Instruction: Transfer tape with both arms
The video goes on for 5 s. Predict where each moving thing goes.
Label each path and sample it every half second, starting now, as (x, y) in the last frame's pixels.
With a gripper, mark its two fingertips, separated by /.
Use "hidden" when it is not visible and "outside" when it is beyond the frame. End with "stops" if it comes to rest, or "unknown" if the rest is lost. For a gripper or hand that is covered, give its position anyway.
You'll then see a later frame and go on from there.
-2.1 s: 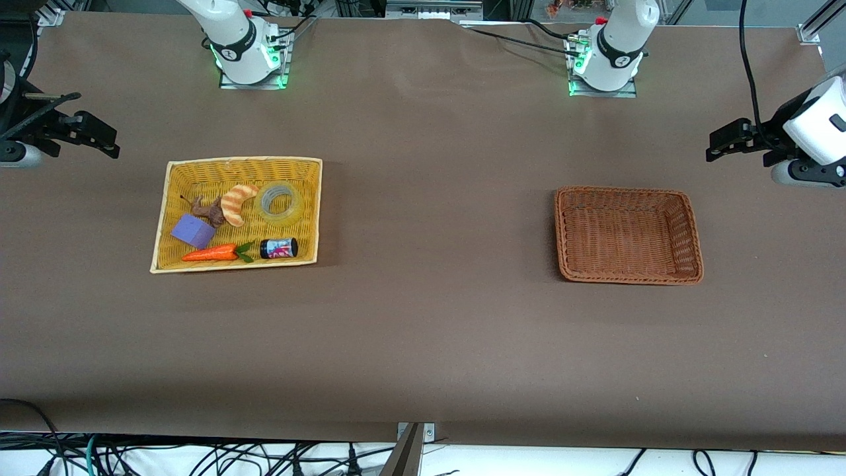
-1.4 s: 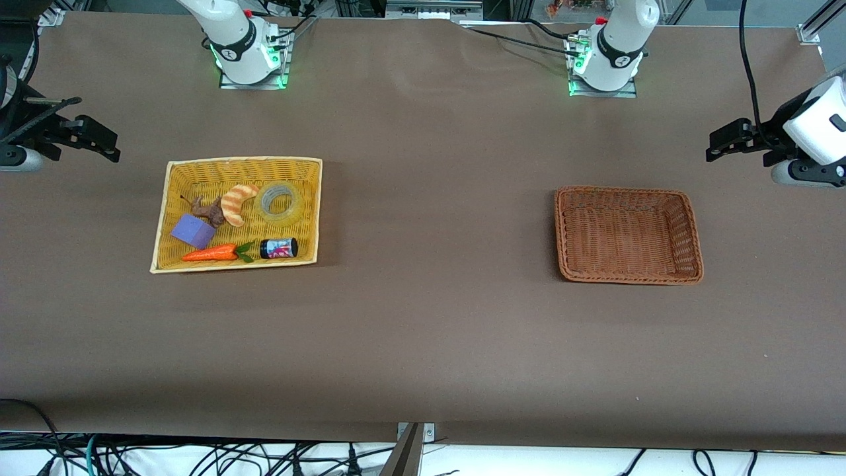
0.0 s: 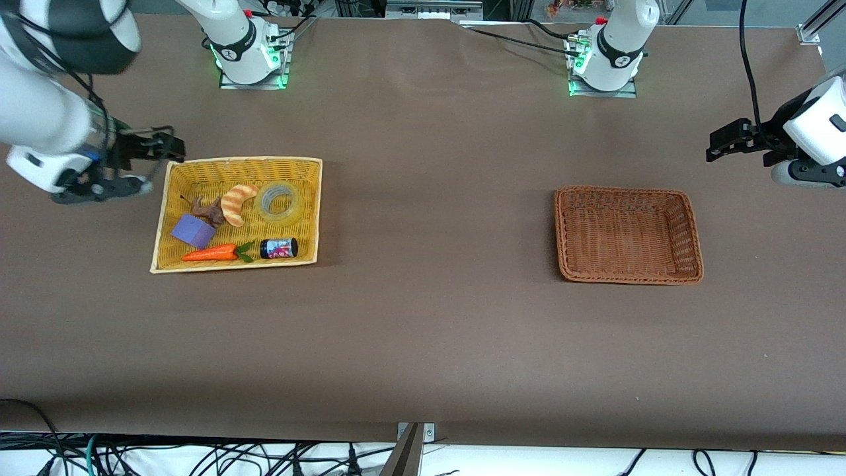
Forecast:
yellow tape roll: (278, 202) (278, 202) (278, 202) (276, 203) (280, 204) (337, 200) (434, 205) (469, 208) stops
robot's left gripper: (709, 156)/(761, 161) (709, 156)/(761, 161) (708, 158)/(760, 162) (703, 166)/(754, 171) (697, 178)/(747, 182) (682, 197)/(729, 200) (654, 231)/(697, 234) (613, 244)/(652, 247) (553, 240)/(590, 240) (491, 222)/(527, 218) (472, 215)/(506, 211)
robot's right gripper: (133, 165)/(181, 159) (210, 209)/(248, 197) (238, 224)/(270, 210) (253, 224)/(266, 218) (241, 216)/(249, 212) (313, 204)/(322, 202) (423, 203)/(431, 204) (445, 205)/(465, 208) (359, 220)/(398, 219) (260, 220)/(304, 220) (133, 224)/(181, 215)

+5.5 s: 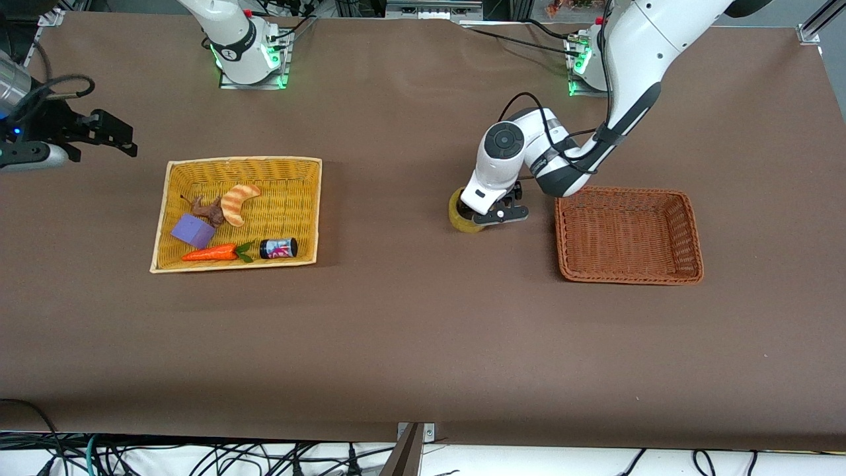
yellow tape roll: (471, 209) (469, 210) (486, 209) (557, 219) (612, 227) stops
robot's left gripper: (470, 207)/(503, 202) (478, 207)/(490, 205) (492, 207)/(500, 207) (574, 227)/(583, 228) (639, 229)/(648, 231) (624, 231)/(633, 233) (619, 236)/(628, 238) (619, 239)/(632, 242) (639, 230)/(679, 236) (685, 211)/(736, 218) (718, 175)/(776, 182)
robot's right gripper: (82, 158)/(133, 153) (70, 157)/(122, 155) (72, 161)/(124, 160) (63, 153)/(114, 153) stops

